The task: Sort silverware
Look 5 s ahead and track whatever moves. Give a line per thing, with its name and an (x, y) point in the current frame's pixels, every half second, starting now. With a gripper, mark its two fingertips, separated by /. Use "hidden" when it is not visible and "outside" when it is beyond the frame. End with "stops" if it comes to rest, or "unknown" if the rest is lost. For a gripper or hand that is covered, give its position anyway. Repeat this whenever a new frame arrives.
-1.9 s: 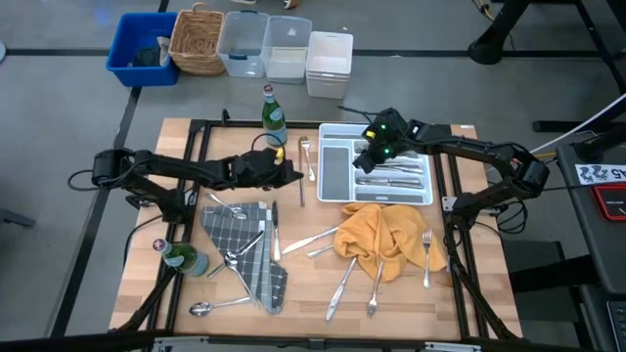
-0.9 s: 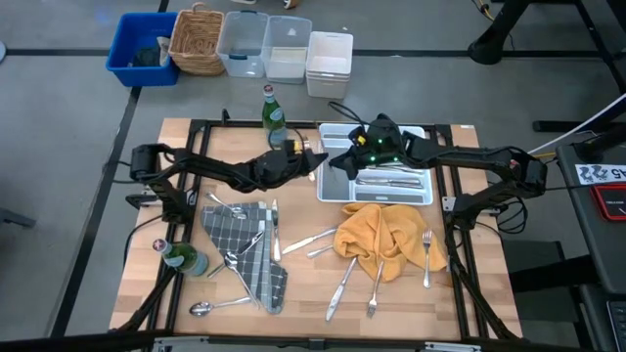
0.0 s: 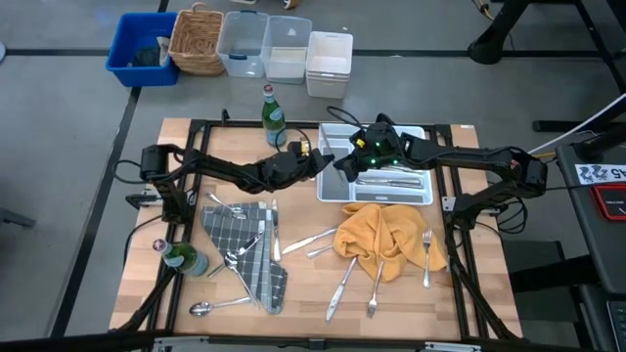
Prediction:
silver table knife: (333, 153) (331, 151) (335, 153) (341, 154) (357, 162) (376, 172) (387, 179) stops
robot's left gripper: (334, 159)/(335, 158) (334, 160)/(335, 159) (336, 159)/(336, 159) (337, 163)/(338, 162) (338, 169)/(339, 169) (336, 168)/(337, 168) (335, 167)/(336, 167) (332, 168)/(333, 168) (312, 161)/(313, 161) (304, 157)/(308, 158) (303, 156)/(309, 156)
robot's right gripper: (335, 164)/(337, 162) (335, 163)/(337, 162) (336, 163)/(337, 162) (336, 164)/(337, 164) (368, 171)/(369, 170) (393, 175)/(393, 174) (399, 182)/(399, 181) (398, 183)/(399, 177) (397, 182)/(399, 177) stops

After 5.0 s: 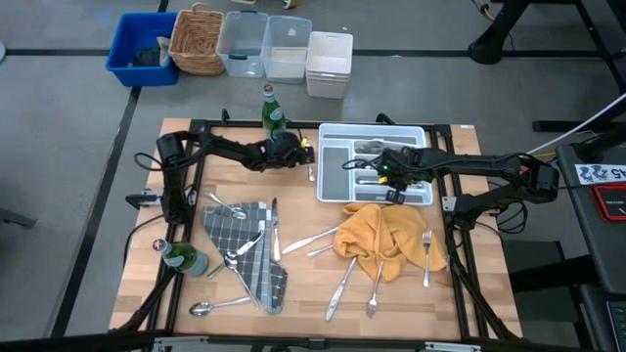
silver fork: (308, 157) (309, 158) (310, 158) (310, 158) (312, 160) (316, 164) (325, 163) (334, 162) (340, 161) stops
robot's left gripper: (303, 156)/(309, 156) (308, 155)/(313, 154) (310, 153)/(311, 152) (314, 156)/(314, 156) (313, 161)/(313, 161) (320, 159)/(320, 159) (336, 158)/(336, 158) (341, 156)/(341, 156) stops
robot's right gripper: (393, 181)/(395, 175) (389, 179)/(392, 173) (389, 179)/(391, 173) (389, 179)/(392, 173) (388, 181)/(391, 176) (377, 181)/(382, 178) (354, 166)/(356, 164) (346, 146)/(347, 144) (346, 142)/(346, 139) (346, 143)/(346, 140) (340, 150)/(339, 147)

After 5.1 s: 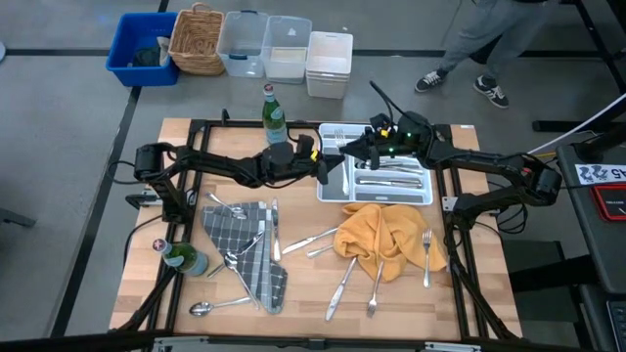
silver fork: (343, 161) (348, 156) (369, 139) (385, 133) (390, 135) (391, 140) (393, 144) (392, 146) stops
robot's left gripper: (344, 158)/(344, 158) (342, 160)/(344, 162) (337, 175)/(340, 177) (334, 176)/(337, 178) (334, 175)/(337, 177) (333, 176)/(336, 179) (303, 178)/(306, 182) (255, 189)/(259, 193) (239, 194)/(239, 200) (231, 202)/(230, 207) (230, 202)/(230, 207)
robot's right gripper: (340, 149)/(340, 148) (342, 145)/(342, 145) (366, 132)/(366, 132) (380, 125)/(380, 124) (393, 144)/(393, 144) (389, 146)/(389, 146) (389, 150)/(390, 145) (388, 149)/(390, 145) (377, 159)/(378, 154) (366, 172)/(366, 166) (364, 184)/(364, 178)

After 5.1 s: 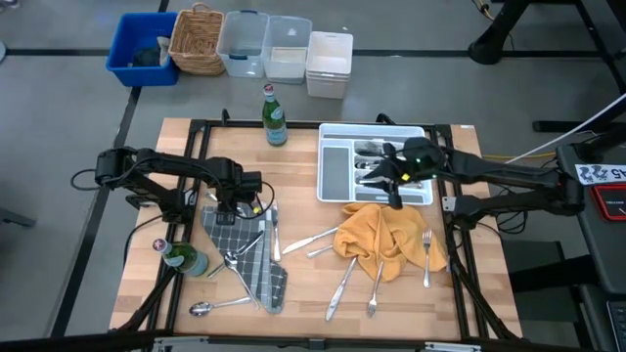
silver spoon: (229, 207) (229, 207) (231, 209) (233, 211) (236, 212) (267, 201) (318, 160) (335, 155) (356, 145) (377, 145) (379, 146)
robot's left gripper: (230, 202)/(230, 207) (228, 205)/(227, 210) (233, 206)/(233, 209) (232, 207)/(232, 207) (238, 207)/(238, 207) (267, 194)/(267, 194) (321, 163)/(321, 163) (335, 154)/(335, 154) (357, 142)/(357, 142) (378, 144)/(378, 144) (380, 145)/(380, 145)
robot's right gripper: (364, 186)/(364, 179) (363, 190)/(363, 183) (363, 188)/(363, 181) (363, 188)/(363, 181) (363, 188)/(363, 181) (363, 188)/(363, 181) (358, 182)/(358, 176) (349, 166)/(351, 161) (366, 147)/(370, 142) (394, 147)/(399, 143) (398, 159)/(403, 155)

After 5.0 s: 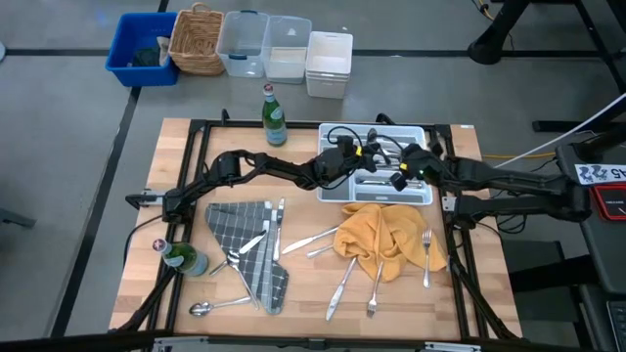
silver spoon: (379, 146) (379, 146) (381, 147) (383, 150) (385, 155) (391, 159) (395, 161) stops
robot's left gripper: (380, 145)/(380, 145) (381, 146)/(381, 146) (383, 148)/(384, 148) (385, 150)/(385, 150) (388, 158)/(388, 158) (386, 167)/(386, 167) (387, 167)/(386, 168) (368, 169)/(368, 172) (307, 184)/(308, 187) (276, 219)/(277, 223) (256, 235)/(257, 239)
robot's right gripper: (398, 159)/(403, 155) (389, 155)/(393, 151) (384, 156)/(388, 152) (385, 155)/(387, 153) (388, 161)/(389, 160) (395, 158)/(395, 157) (401, 159)/(401, 158) (395, 167)/(395, 167) (393, 170)/(393, 170) (394, 169)/(394, 167) (395, 170)/(395, 165)

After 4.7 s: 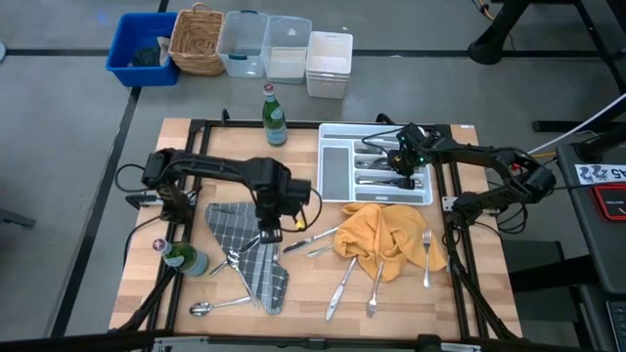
robot's left gripper: (267, 227)/(268, 231) (262, 242)/(263, 246) (276, 233)/(278, 235) (281, 232)/(284, 234) (283, 232)/(286, 233) (271, 231)/(275, 233) (275, 227)/(279, 228) (279, 231)/(282, 232) (271, 218)/(274, 219) (278, 218)/(281, 220) (280, 222)/(283, 223)
robot's right gripper: (394, 169)/(395, 166) (395, 170)/(395, 165) (396, 169)/(396, 164) (403, 166)/(404, 161) (402, 160)/(403, 154) stops

